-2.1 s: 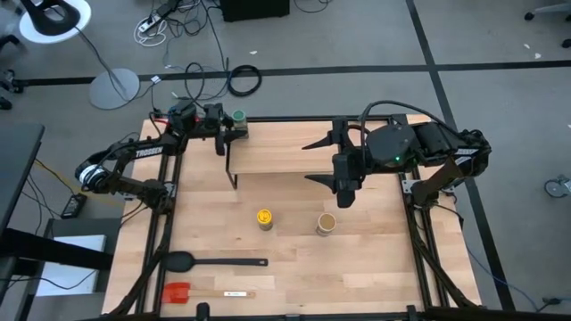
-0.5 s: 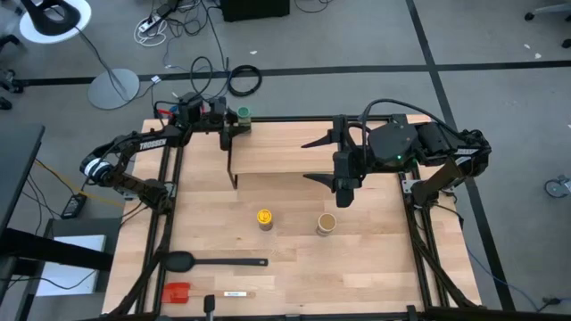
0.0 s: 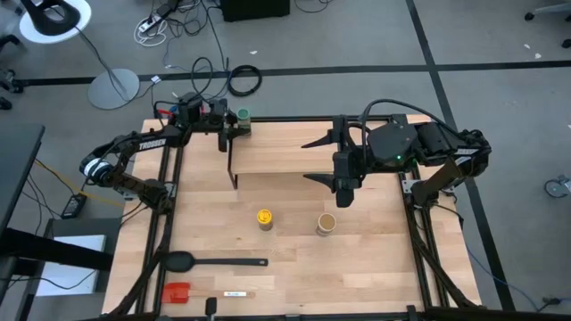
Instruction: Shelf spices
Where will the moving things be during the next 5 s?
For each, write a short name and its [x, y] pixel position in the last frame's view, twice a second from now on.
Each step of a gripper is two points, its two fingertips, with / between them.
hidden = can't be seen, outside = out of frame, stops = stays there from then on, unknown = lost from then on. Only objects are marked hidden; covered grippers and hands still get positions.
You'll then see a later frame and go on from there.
robot's left gripper: [250, 123]/[251, 131] [251, 123]/[251, 133] [251, 121]/[251, 131] [252, 122]/[252, 131] [253, 121]/[253, 133] [253, 119]/[253, 131] [253, 113]/[253, 126] [251, 106]/[251, 119] [242, 105]/[238, 120] [254, 140]/[253, 157] [258, 174]/[257, 193]

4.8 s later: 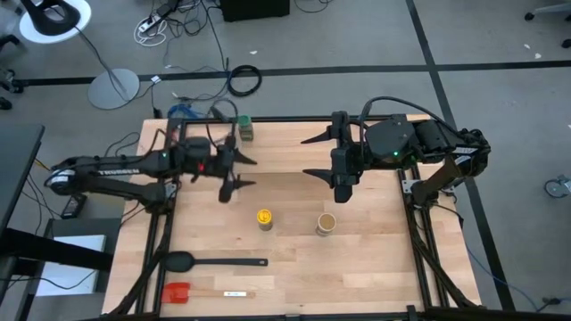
yellow-lidded spice jar: [265, 219] [265, 219] [265, 219] [265, 222] [268, 222] [275, 212] [276, 167] [276, 133] [281, 130] [284, 127] [292, 124]
robot's left gripper: [257, 164]/[256, 182] [260, 195]/[259, 214] [267, 208]/[266, 226] [268, 212]/[267, 230] [269, 215]/[269, 228] [278, 209]/[277, 223] [279, 155]/[281, 170] [272, 119]/[276, 131] [280, 121]/[284, 132] [279, 120]/[283, 131] [289, 117]/[293, 128]
robot's right gripper: [304, 170]/[302, 143] [304, 170]/[302, 143] [305, 175]/[302, 148] [305, 175]/[303, 149] [305, 175]/[303, 149] [306, 176]/[303, 149] [308, 185]/[304, 158] [311, 189]/[306, 163] stops

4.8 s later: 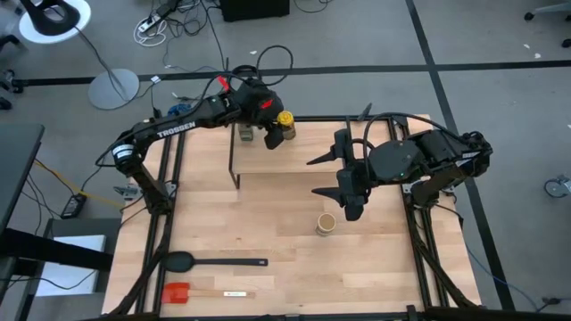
yellow-lidded spice jar: [286, 125] [301, 124] [312, 123] [315, 125] [315, 127] [317, 132] stops
robot's left gripper: [285, 117]/[289, 128] [301, 115]/[305, 126] [313, 115]/[316, 126] [316, 115]/[319, 126] [314, 119]/[317, 130] [318, 121]/[322, 136] [321, 108]/[325, 125] [291, 84]/[295, 102] [233, 76]/[239, 95] [218, 95]/[225, 112] [221, 106]/[228, 122]
robot's right gripper: [313, 190]/[308, 164] [312, 189]/[307, 163] [312, 190]/[308, 163] [312, 189]/[308, 163] [312, 189]/[308, 163] [312, 190]/[308, 163] [313, 183]/[311, 157] [324, 183]/[327, 157] [313, 160]/[315, 135] [315, 130]/[317, 111] [314, 127]/[317, 109]

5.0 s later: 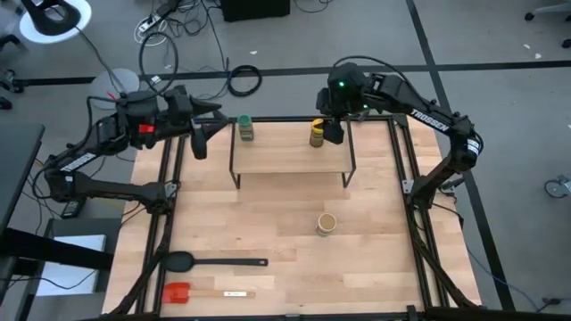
robot's left gripper: [221, 106]/[228, 122] [229, 111]/[236, 126] [230, 112]/[237, 127] [230, 113]/[237, 127] [230, 113]/[237, 128] [230, 113]/[237, 128] [230, 113]/[237, 128] [230, 115]/[237, 129] [230, 115]/[237, 129] [251, 124]/[256, 139] [265, 132]/[268, 147]
robot's right gripper: [314, 127]/[317, 109] [316, 130]/[318, 114] [313, 131]/[314, 116] [297, 143]/[295, 126] [305, 156]/[305, 156] [314, 149]/[314, 149] [319, 142]/[319, 142] [321, 140]/[321, 140] [319, 149]/[319, 149] [320, 184]/[320, 184] [329, 230]/[324, 212]

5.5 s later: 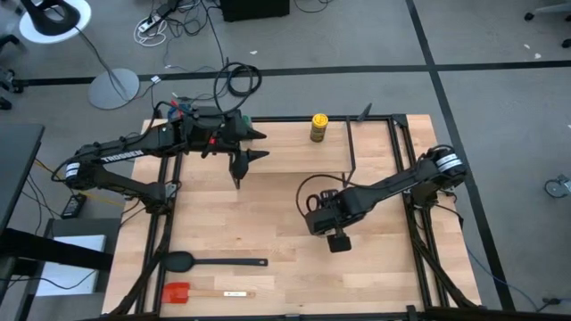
tan-lidded spice jar: [326, 225] [324, 226] [313, 213] [298, 160] [293, 145] [289, 143] [287, 142] [285, 142] stops
robot's right gripper: [330, 236]/[326, 215] [325, 235]/[322, 218] [320, 224]/[315, 207] [306, 167]/[301, 148] [298, 147]/[293, 130] [296, 149]/[291, 133] [289, 150]/[283, 131] [288, 148]/[283, 130] [286, 147]/[280, 128] [285, 146]/[280, 126] [284, 161]/[277, 143]

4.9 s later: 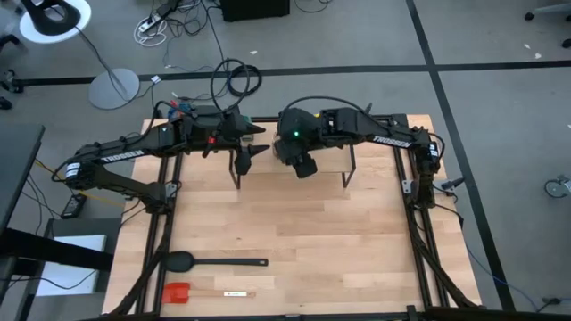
tan-lidded spice jar: [282, 146] [283, 141] [282, 136] [280, 134] [278, 131] [277, 130] [278, 128] stops
robot's left gripper: [265, 130]/[269, 146] [265, 130]/[269, 145] [263, 130]/[267, 145] [263, 130]/[267, 146] [263, 130]/[267, 146] [263, 130]/[267, 146] [263, 130]/[267, 145] [263, 130]/[267, 145] [263, 130]/[267, 145] [258, 115]/[266, 129] [268, 110]/[275, 121]
robot's right gripper: [284, 155]/[277, 136] [281, 162]/[281, 161] [282, 156]/[282, 156] [283, 149]/[283, 149] [285, 141]/[285, 141] [276, 146]/[276, 146] [267, 134]/[267, 134] [270, 131]/[270, 131] [272, 130]/[272, 130] [273, 120]/[273, 120] [287, 108]/[287, 108]

